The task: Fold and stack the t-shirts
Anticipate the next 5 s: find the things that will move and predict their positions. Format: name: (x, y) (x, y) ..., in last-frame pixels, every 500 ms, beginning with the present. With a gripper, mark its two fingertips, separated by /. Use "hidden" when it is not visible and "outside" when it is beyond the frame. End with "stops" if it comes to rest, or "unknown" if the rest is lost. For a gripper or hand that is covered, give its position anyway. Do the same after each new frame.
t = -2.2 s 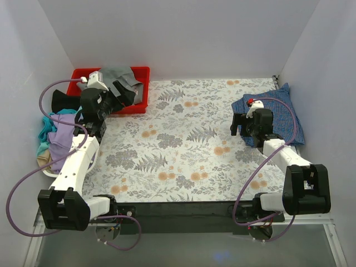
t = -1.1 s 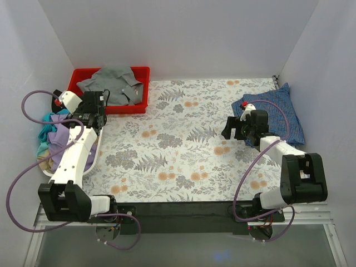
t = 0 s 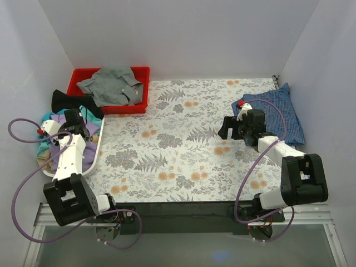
purple t-shirt: (72, 142) (111, 115) (200, 138) (209, 146) (209, 147) (209, 147) (209, 147) (209, 146) (202, 141) (183, 129) (187, 139)
robot's left gripper: (71, 148)/(71, 147) (88, 86)/(89, 85) (198, 97)/(199, 97) (189, 132)/(204, 132) (167, 144)/(184, 143) (178, 141)/(193, 140) (184, 141)/(196, 139) (186, 141)/(194, 140) (186, 144)/(187, 144) (160, 101)/(161, 101) (138, 113)/(140, 113)
robot's right gripper: (219, 132)/(234, 131) (219, 133)/(233, 131) (222, 132)/(238, 132) (230, 125)/(247, 124) (198, 153)/(211, 144) (198, 161)/(210, 150) (192, 157)/(203, 148) (198, 165)/(207, 157) (210, 149)/(210, 149) (238, 118)/(238, 118) (260, 118)/(260, 118)

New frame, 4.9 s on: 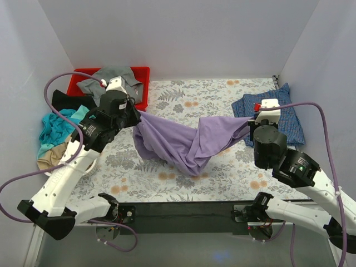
purple t-shirt: (188, 140) (184, 135) (169, 114) (188, 99) (193, 123) (201, 149) (201, 149) (200, 149) (201, 149) (206, 146) (209, 149)
robot's left gripper: (138, 113)/(140, 113) (153, 100)/(154, 100) (166, 66)/(167, 66) (189, 51)/(190, 51) (205, 76)/(206, 76) (205, 149)/(214, 150) (173, 115)/(190, 114) (171, 124)/(188, 122) (176, 128)/(192, 127) (183, 130)/(189, 129) (181, 117)/(195, 116)
robot's right gripper: (260, 118)/(260, 118) (254, 124)/(254, 124) (216, 150)/(216, 150) (186, 176)/(192, 168) (217, 141)/(238, 134) (225, 135)/(247, 130) (213, 137)/(233, 130) (207, 141)/(221, 137) (202, 149)/(213, 145) (224, 138)/(224, 138) (254, 145)/(254, 145)

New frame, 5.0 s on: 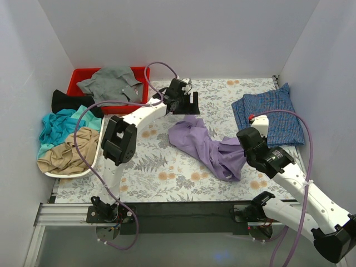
purple t-shirt: (209, 149) (210, 149) (192, 136) (197, 162) (198, 169) (198, 167) (197, 163) (195, 168) stops
robot's left gripper: (186, 113)/(200, 113) (187, 134)/(188, 134) (157, 120)/(161, 120) (147, 154)/(165, 151) (172, 144)/(189, 143) (180, 148)/(181, 148) (157, 129)/(160, 128) (133, 167)/(152, 160) (158, 148)/(177, 147) (175, 144)/(176, 144) (164, 146)/(181, 147)
robot's right gripper: (254, 146)/(254, 146) (254, 146)/(254, 146) (265, 131)/(265, 131) (258, 130)/(258, 130) (253, 132)/(253, 132) (251, 134)/(251, 134) (253, 128)/(253, 128) (248, 125)/(248, 125) stops

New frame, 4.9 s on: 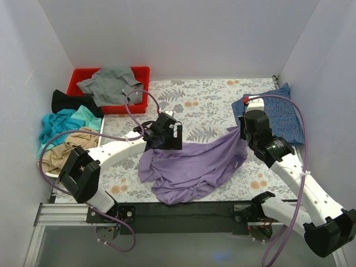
purple t-shirt: (194, 167) (197, 157) (199, 147) (187, 142) (218, 158) (211, 165) (207, 143) (207, 141) (207, 141) (207, 141) (204, 133)
robot's left gripper: (164, 146)/(181, 147) (172, 151)/(173, 151) (164, 102)/(166, 102) (138, 129)/(139, 129) (159, 145)/(159, 145) (174, 131)/(175, 131) (159, 112)/(174, 111) (156, 122)/(170, 122) (161, 121)/(173, 118) (166, 120)/(167, 120) (171, 77)/(173, 77)
robot's right gripper: (246, 125)/(246, 125) (246, 125)/(246, 125) (261, 113)/(261, 113) (289, 100)/(289, 100) (296, 104)/(296, 104) (257, 111)/(257, 111) (256, 98)/(260, 99) (248, 86)/(259, 86) (245, 91)/(255, 91) (246, 98)/(256, 98) (234, 120)/(240, 120)

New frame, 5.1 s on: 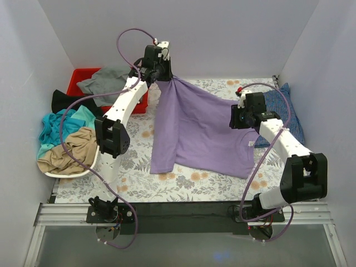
purple t-shirt: (204, 131) (203, 136) (203, 136) (203, 136) (203, 136) (203, 136) (203, 136) (203, 136) (203, 135) (203, 134) (206, 123)
robot's left gripper: (171, 77)/(173, 77) (154, 100)/(168, 102) (149, 114)/(166, 112) (154, 115)/(171, 112) (148, 93)/(164, 91) (154, 94)/(168, 92) (157, 96)/(169, 96) (156, 94)/(169, 96) (157, 99)/(163, 100) (158, 100)/(159, 100) (156, 83)/(157, 83)
robot's right gripper: (230, 125)/(235, 124) (225, 139)/(231, 138) (234, 146)/(243, 147) (246, 124)/(258, 126) (258, 102)/(269, 106) (250, 102)/(258, 105) (251, 103)/(252, 104) (250, 103)/(251, 104) (251, 103)/(251, 103) (252, 99)/(252, 99) (262, 87)/(262, 87)

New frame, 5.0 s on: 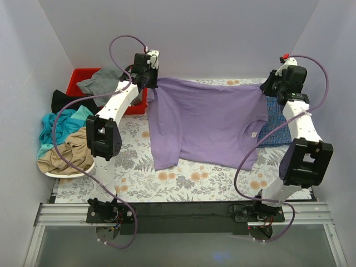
purple t-shirt: (206, 122) (209, 133) (213, 152) (237, 173) (249, 187) (242, 190) (241, 189) (240, 188) (240, 186) (232, 179) (227, 172)
robot's left gripper: (156, 84)/(157, 84) (164, 98)/(165, 99) (135, 137)/(135, 140) (127, 150)/(127, 156) (170, 166)/(176, 168) (182, 176)/(194, 179) (193, 172)/(202, 178) (200, 193)/(208, 201) (211, 200)/(214, 203) (198, 174)/(199, 174) (178, 156)/(191, 162)
robot's right gripper: (262, 86)/(262, 86) (271, 82)/(271, 82) (307, 102)/(307, 102) (316, 108)/(316, 108) (283, 103)/(283, 103) (269, 108)/(269, 108) (265, 98)/(265, 98) (263, 92)/(263, 92) (262, 95)/(262, 95) (263, 98)/(263, 98) (262, 98)/(262, 98)

